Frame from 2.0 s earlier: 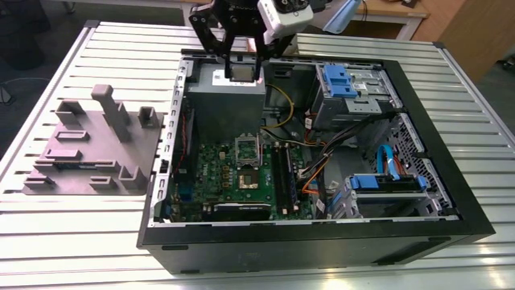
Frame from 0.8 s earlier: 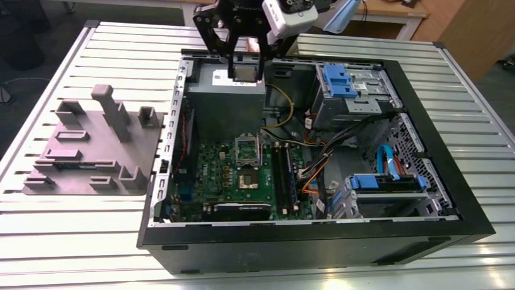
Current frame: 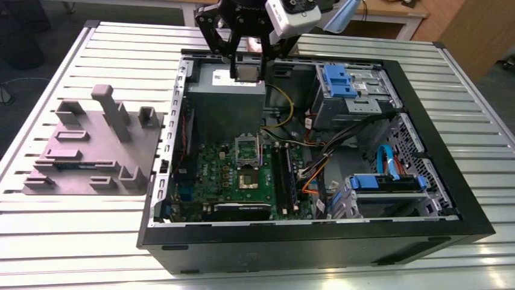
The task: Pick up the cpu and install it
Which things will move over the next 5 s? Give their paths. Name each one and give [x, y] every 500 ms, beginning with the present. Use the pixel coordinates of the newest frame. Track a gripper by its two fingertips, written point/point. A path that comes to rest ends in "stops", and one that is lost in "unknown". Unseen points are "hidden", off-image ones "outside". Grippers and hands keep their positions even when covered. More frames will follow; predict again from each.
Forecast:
square silver CPU chip: [247, 73] [248, 73] [249, 73] [250, 73] [251, 73] [252, 73] [253, 73] [254, 73] stops
gripper: [261, 79]/[236, 79] [262, 79]/[238, 79] [263, 80]/[239, 79] [264, 80]/[240, 79] [265, 80]/[241, 79] [267, 80]/[243, 79] [267, 80]/[243, 79] [268, 80]/[244, 79] stops

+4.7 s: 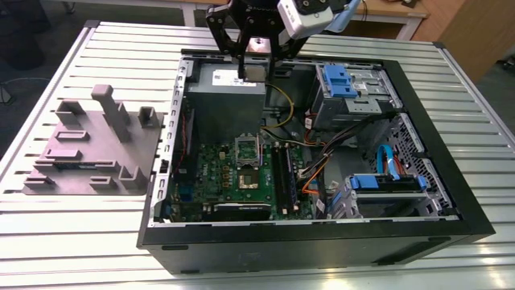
square silver CPU chip: [255, 73] [260, 74] [262, 76] [262, 79] [262, 81] stops
gripper: [269, 80]/[244, 79] [274, 80]/[250, 79] [276, 80]/[251, 79] [276, 84]/[252, 83] [276, 87]/[252, 86] stops

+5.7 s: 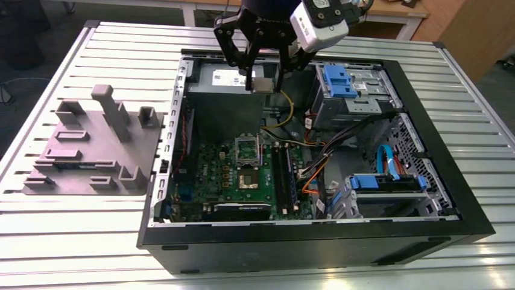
square silver CPU chip: [262, 85] [262, 85] [262, 87] [262, 91] [262, 92] [262, 93] [262, 94] [262, 96] [262, 99] [261, 102] [261, 106]
gripper: [277, 91]/[252, 90] [277, 91]/[252, 91] [277, 93]/[252, 92] [276, 97]/[252, 96] [276, 99]/[252, 98] [276, 100]/[252, 100] [276, 101]/[252, 101] [276, 102]/[252, 101] [276, 102]/[252, 102] [276, 108]/[252, 107] [275, 112]/[251, 111]

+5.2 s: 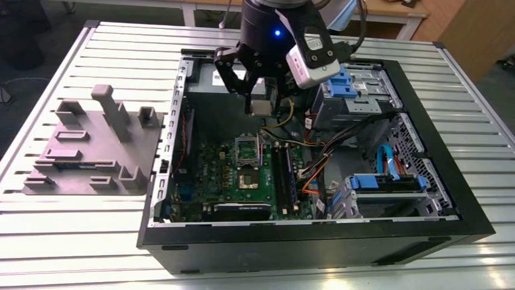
square silver CPU chip: [261, 107] [260, 111] [260, 115] [260, 119] [259, 121] [259, 121] [259, 122] [259, 124] stops
gripper: [275, 113]/[251, 113] [275, 117]/[251, 116] [274, 121]/[251, 120] [273, 124]/[251, 124] [273, 126]/[251, 126] [273, 126]/[251, 126] [273, 128]/[250, 128] [272, 130]/[250, 130] stops

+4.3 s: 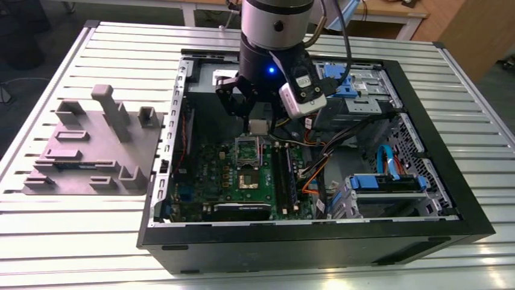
square silver CPU chip: [258, 126] [258, 126] [258, 127] [258, 128] [258, 129] [258, 131] [258, 134] [258, 137] [257, 140] stops
gripper: [272, 132]/[250, 132] [272, 132]/[250, 132] [272, 132]/[250, 132] [272, 133]/[250, 133] [272, 133]/[250, 133] [272, 135]/[250, 135] [271, 138]/[250, 138] [271, 141]/[250, 141] [271, 146]/[249, 146] stops

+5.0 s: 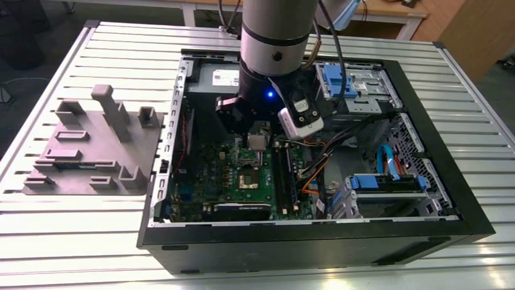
square silver CPU chip: [257, 142] [257, 142] [256, 143] [256, 144] [256, 146] [255, 147] [255, 149] [255, 151] [255, 154] [254, 158] [253, 162]
gripper: [270, 147]/[249, 147] [270, 147]/[249, 147] [270, 147]/[249, 147] [270, 149]/[249, 149] [269, 152]/[249, 152] [269, 154]/[249, 154] [269, 154]/[249, 154] [269, 154]/[249, 154] [269, 157]/[248, 157] [268, 162]/[248, 162] [267, 166]/[247, 167]

